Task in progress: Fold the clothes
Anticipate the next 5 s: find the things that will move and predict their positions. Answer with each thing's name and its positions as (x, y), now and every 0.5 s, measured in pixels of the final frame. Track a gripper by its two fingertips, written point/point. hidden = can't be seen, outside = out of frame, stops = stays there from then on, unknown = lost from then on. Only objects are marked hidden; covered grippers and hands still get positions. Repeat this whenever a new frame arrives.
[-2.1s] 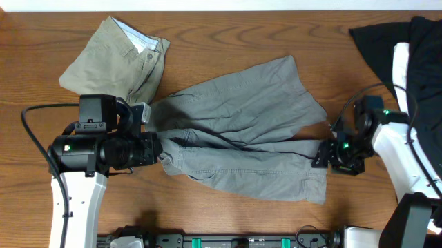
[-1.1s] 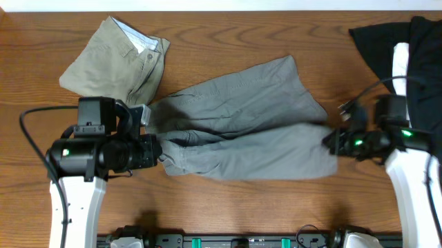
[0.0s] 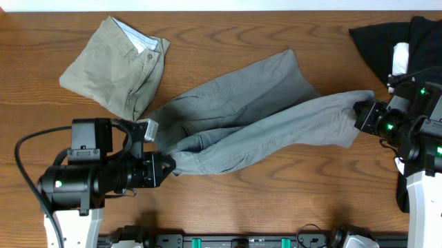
gray shorts: (251, 116) (253, 116) (255, 115) (259, 110) (262, 104) (266, 100) (266, 122) (273, 92) (281, 60) (279, 73) (277, 86)
robot's left gripper: (174, 164)/(175, 164) (177, 153)/(177, 153) (182, 148)/(183, 148) (171, 134)/(172, 134) (171, 123)/(172, 123) (151, 95)/(152, 96) (136, 98)/(138, 99) (158, 46)/(159, 46) outside (182, 67)/(183, 67) (183, 79)/(184, 79)
robot's right gripper: (357, 105)/(357, 105) (357, 106)/(357, 106) (357, 105)/(357, 105) (359, 103)/(359, 103) (365, 84)/(365, 84) (419, 65)/(419, 65) outside (434, 35)/(434, 35) outside (386, 64)/(386, 64) (377, 89)/(377, 89)

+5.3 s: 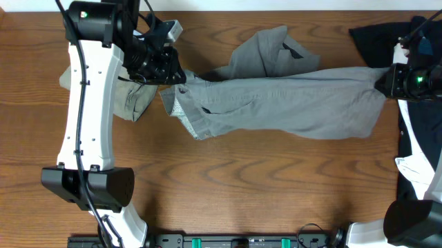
gray shorts: (276, 93) (267, 105) (267, 105) (267, 105) (267, 105) (267, 106) (268, 107) (269, 109) (269, 112) stops
robot's left gripper: (179, 80)/(185, 80) (145, 80)/(169, 83) (126, 99)/(149, 98) (111, 110)/(143, 102) (186, 121)/(199, 116) (208, 153)/(209, 153) (224, 182)/(225, 182) (215, 163)/(216, 163) (210, 151)/(211, 151) (204, 142)/(204, 142) (202, 141)/(203, 141)
robot's right gripper: (375, 84)/(381, 85) (371, 79)/(390, 82) (362, 74)/(381, 76) (342, 69)/(367, 71) (335, 73)/(357, 75) (335, 74)/(357, 76) (343, 78)/(368, 81) (357, 114)/(378, 123) (339, 121)/(356, 131) (342, 106)/(358, 113) (330, 117)/(336, 119)

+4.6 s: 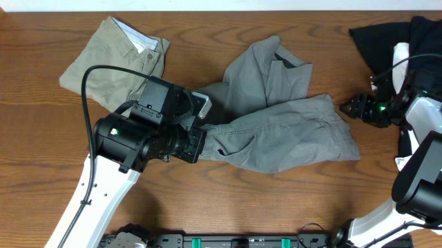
gray shorts: (268, 112) (267, 112) (267, 112) (267, 112) (267, 112) (267, 112) (267, 112) (268, 108) (269, 103) (287, 84) (280, 99)
robot's left gripper: (203, 141)/(204, 142) (202, 141)/(203, 141) (202, 141)/(203, 141) (202, 140)/(203, 141) (202, 139)/(203, 139) (202, 138)/(203, 139) (203, 137)/(204, 137) (203, 136)/(204, 136) (204, 133)/(205, 133) (184, 101)/(185, 101) (162, 83)/(163, 84)
robot's right gripper: (340, 108)/(356, 114) (329, 114)/(333, 115) (330, 107)/(331, 108) (332, 95)/(332, 95) (338, 99)/(350, 100) (330, 107)/(337, 108) (324, 110)/(331, 111) (324, 112)/(324, 112) (351, 74)/(351, 74) (417, 49)/(417, 49) outside

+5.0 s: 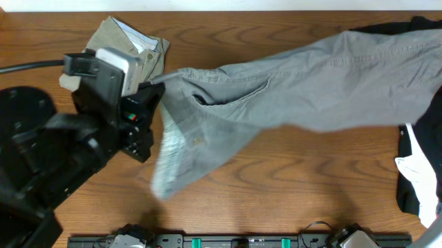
gray shorts: (280, 99) (289, 99) (300, 80) (295, 85) (288, 99) (278, 125) (273, 122) (266, 98) (261, 95) stops
robot's left gripper: (162, 83)/(163, 84) (156, 84)/(157, 85) (156, 83)/(157, 84) (157, 84)/(158, 85) (155, 90)/(156, 90) (119, 107)/(121, 108) (123, 70)/(125, 71) (190, 6)/(192, 6) (136, 5)/(171, 15) (118, 44)/(149, 51) (159, 104)/(178, 107)
robot's right gripper: outside outside outside outside outside outside outside (381, 13)/(381, 13) (349, 30)/(374, 37) (372, 45)/(401, 55) (337, 90)/(363, 98)

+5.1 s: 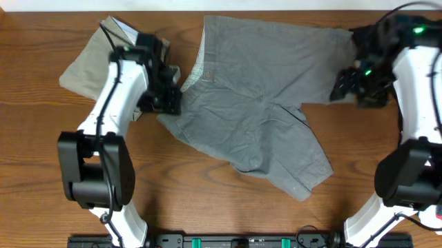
gray shorts: (259, 96) (259, 96) (259, 96) (259, 96) (259, 96) (260, 96) (265, 95) (269, 95) stops
robot's left gripper: (163, 111)/(180, 114) (165, 124)/(182, 127) (163, 123)/(180, 126) stops
robot's right gripper: (329, 100)/(354, 107) (307, 148)/(325, 152) (333, 137)/(333, 137) (331, 136)/(346, 139) (319, 156)/(329, 158) (312, 133)/(312, 133) (350, 107)/(356, 110) (348, 133)/(360, 139) (362, 139)/(374, 149) (345, 140)/(354, 152) (347, 140)/(347, 140)

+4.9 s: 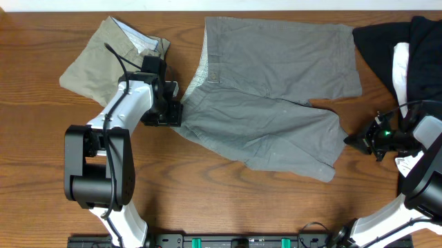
robot's right gripper: (346, 141)/(346, 141) (354, 129)/(363, 138) (334, 143)/(342, 155) (338, 151)/(338, 151) (362, 116)/(364, 118) (358, 126)/(375, 139) (342, 149)/(347, 154) (333, 112)/(333, 112) (317, 87)/(317, 87) (336, 105)/(347, 113) (347, 127)/(361, 137)

